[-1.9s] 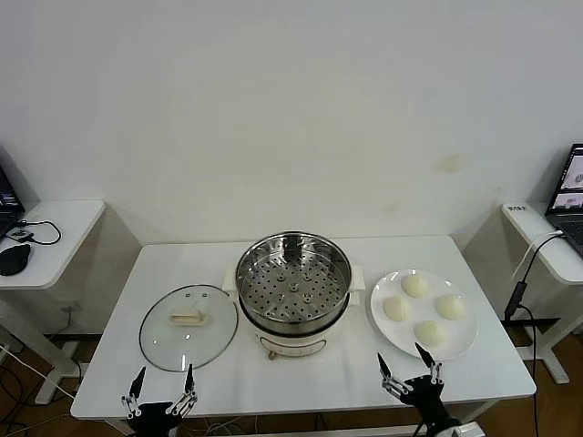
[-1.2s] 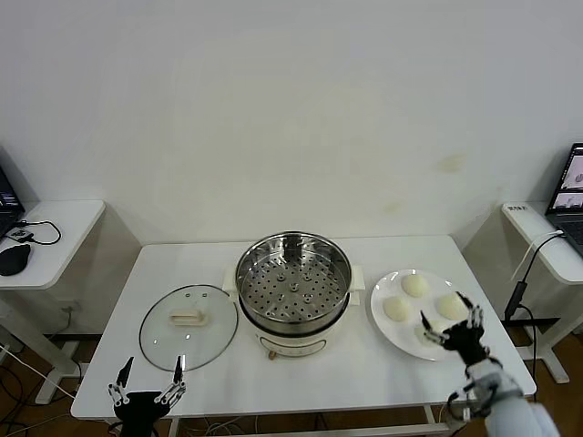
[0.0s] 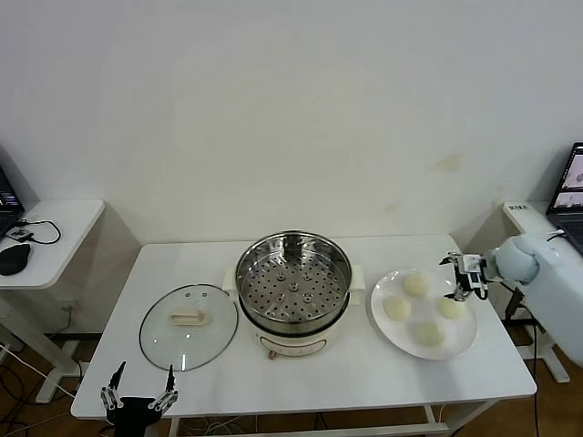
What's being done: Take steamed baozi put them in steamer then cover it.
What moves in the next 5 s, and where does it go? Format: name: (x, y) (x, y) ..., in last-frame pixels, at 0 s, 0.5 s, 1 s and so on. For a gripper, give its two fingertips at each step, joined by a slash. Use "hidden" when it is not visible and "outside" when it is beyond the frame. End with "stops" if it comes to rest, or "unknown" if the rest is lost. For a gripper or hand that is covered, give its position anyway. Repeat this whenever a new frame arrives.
white baozi: (415, 285) (415, 285) (415, 285) (416, 283) (415, 273) (396, 242) (335, 218) (296, 246) (294, 256) stops
robot's left gripper: (127, 363)/(172, 366) (121, 364)/(167, 367) (122, 365)/(167, 368) (124, 366)/(169, 369) (128, 363)/(173, 367) (130, 359)/(175, 363) (126, 354)/(171, 358) (121, 352)/(166, 355) (121, 350)/(166, 353) (121, 350)/(166, 353) (114, 341)/(161, 344)
robot's right gripper: (438, 268)/(441, 297) (425, 270)/(429, 298) (417, 273)/(421, 297) (419, 275)/(422, 293) (418, 258)/(422, 277) (384, 214)/(389, 236) (314, 216)/(325, 237) (289, 241)/(305, 256) (287, 249)/(305, 261) (283, 241)/(309, 258) (325, 215)/(345, 244)

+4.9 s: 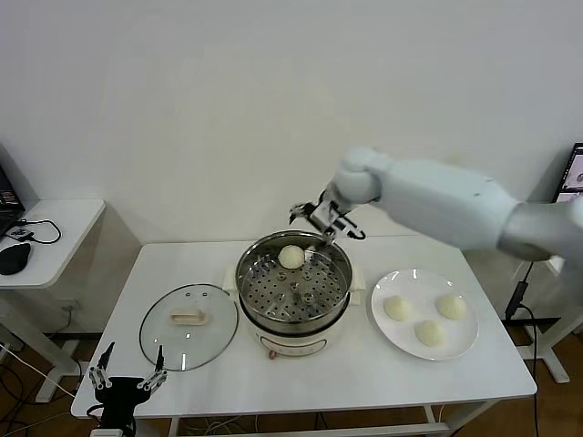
white baozi: (397, 308) (397, 308) (397, 308) (397, 308) (397, 308) (397, 306) (399, 300) (404, 258) (347, 229) (297, 255) (265, 274)
robot's left gripper: (116, 343)/(162, 346) (113, 334)/(159, 338) (113, 333)/(159, 337) (110, 334)/(156, 338) (109, 335)/(155, 339) (111, 335)/(156, 339) (110, 333)/(156, 337) (117, 325)/(163, 330) (117, 322)/(163, 328) (110, 319)/(156, 323) (110, 317)/(156, 322)
robot's right gripper: (309, 216)/(331, 243) (392, 237)/(405, 270) (422, 278)/(432, 311) (410, 291)/(418, 321) (398, 293)/(404, 322) (397, 297)/(402, 318) (401, 284)/(406, 304) (397, 236)/(401, 258) (328, 221)/(333, 245) (276, 250)/(280, 273) (262, 268)/(265, 290)

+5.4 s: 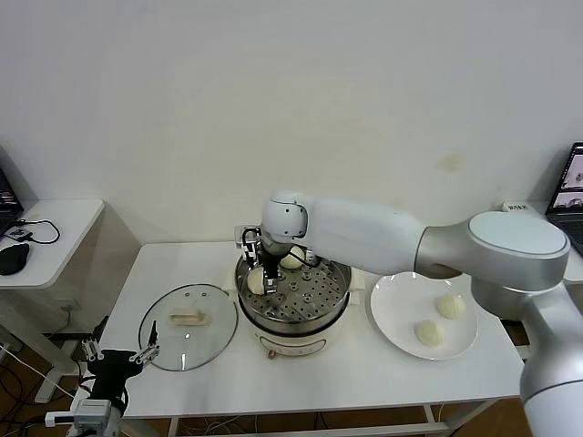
white baozi: (430, 333) (430, 333) (430, 333) (430, 333) (430, 333) (430, 333) (431, 330) (414, 284) (398, 238) (349, 246) (297, 269)
robot's left gripper: (110, 317)/(156, 322) (110, 315)/(157, 321) (114, 315)/(160, 322) (114, 321)/(159, 328) (110, 323)/(156, 330) (109, 324)/(154, 330) (108, 324)/(154, 330) (111, 318)/(156, 325) (109, 317)/(155, 323) (101, 318)/(148, 323) (95, 321)/(142, 325)
robot's right gripper: (263, 263)/(267, 293) (302, 238)/(311, 270) (389, 251)/(401, 285) (434, 294)/(446, 328) (441, 310)/(452, 343) (428, 318)/(436, 348) (427, 317)/(433, 341) (433, 283)/(439, 307) (394, 220)/(401, 245) (316, 225)/(328, 249) (288, 267)/(306, 288)

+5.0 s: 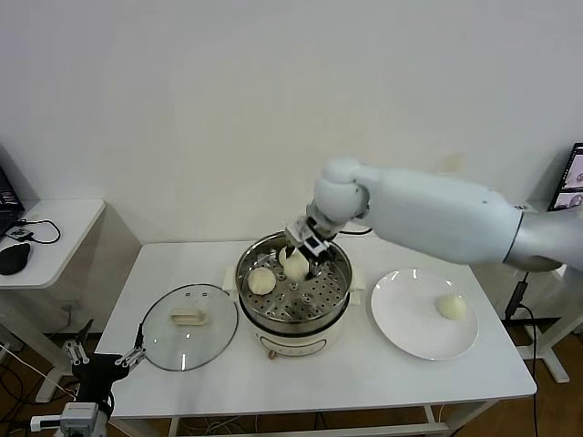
white baozi: (297, 267) (295, 289) (294, 306) stops
white baozi: (451, 306) (451, 306) (451, 306) (451, 306) (451, 306) (451, 306) (451, 306) (451, 306) (450, 306) (442, 289) (427, 257)
robot's left gripper: (95, 321)/(142, 325) (96, 322)/(143, 325) (95, 322)/(142, 325) (95, 320)/(143, 324) (101, 317)/(148, 323) (107, 317)/(153, 324) (103, 320)/(149, 327) (102, 322)/(148, 329) (102, 323)/(148, 329) (102, 322)/(148, 328) (107, 315)/(153, 322)
robot's right gripper: (289, 264)/(306, 285) (284, 292)/(306, 309) (280, 298)/(308, 316) (286, 267)/(314, 290) (350, 233)/(368, 264) (429, 254)/(438, 286) (456, 283)/(462, 314) (453, 290)/(458, 320) (451, 295)/(454, 320) (455, 292)/(457, 313) (450, 254)/(452, 277)

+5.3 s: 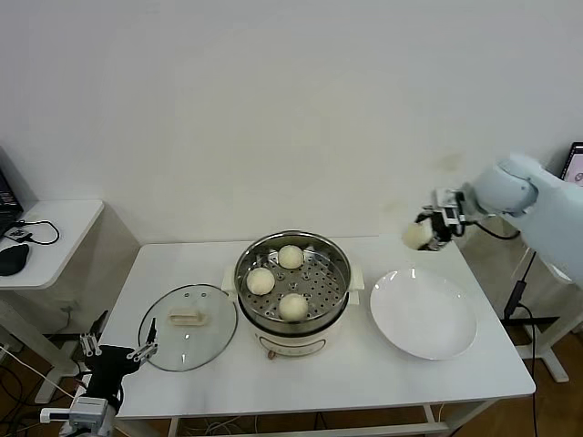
white baozi: (417, 236) (342, 239) (323, 266) (321, 275) stops
robot's left gripper: (109, 312)/(156, 319) (107, 311)/(154, 317) (105, 310)/(152, 316) (104, 310)/(151, 317) (104, 311)/(151, 317) (100, 308)/(148, 313) (100, 308)/(147, 312) (100, 308)/(143, 319) (139, 306)/(159, 328) (174, 306)/(181, 329) (183, 301)/(187, 323)
robot's right gripper: (411, 221)/(413, 247) (339, 229)/(343, 256) (326, 255)/(328, 280) (323, 265)/(324, 288) (322, 254)/(322, 285) (322, 229)/(316, 262) (336, 204)/(312, 234) (421, 231)/(384, 243) (488, 288)/(446, 290) (506, 316)/(462, 315) (505, 326)/(461, 324)

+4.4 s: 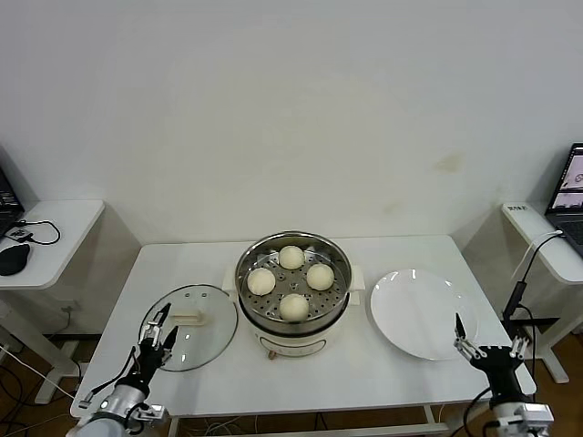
glass lid with cream handle: (189, 328) (189, 328) (189, 328) (189, 328) (189, 327) (169, 314) (149, 301) (154, 285) (199, 272) (247, 270) (278, 267)
robot's left gripper: (170, 305)/(178, 328) (182, 303)/(186, 325) (187, 294)/(190, 317) (186, 287)/(190, 309) (185, 292)/(187, 305) (180, 295)/(181, 297) (153, 280)/(153, 282) (135, 250)/(136, 252) (193, 239)/(194, 242) (245, 234)/(245, 237) (278, 232)/(278, 235)
robot's right gripper: (505, 313)/(461, 313) (505, 325)/(461, 323) (503, 328)/(459, 326) (501, 331)/(458, 329) (495, 332)/(452, 331) (491, 333)/(448, 332) (480, 331)/(439, 332) (470, 329)/(429, 331) (463, 327)/(423, 331) (450, 326)/(411, 332) (444, 328)/(406, 334)

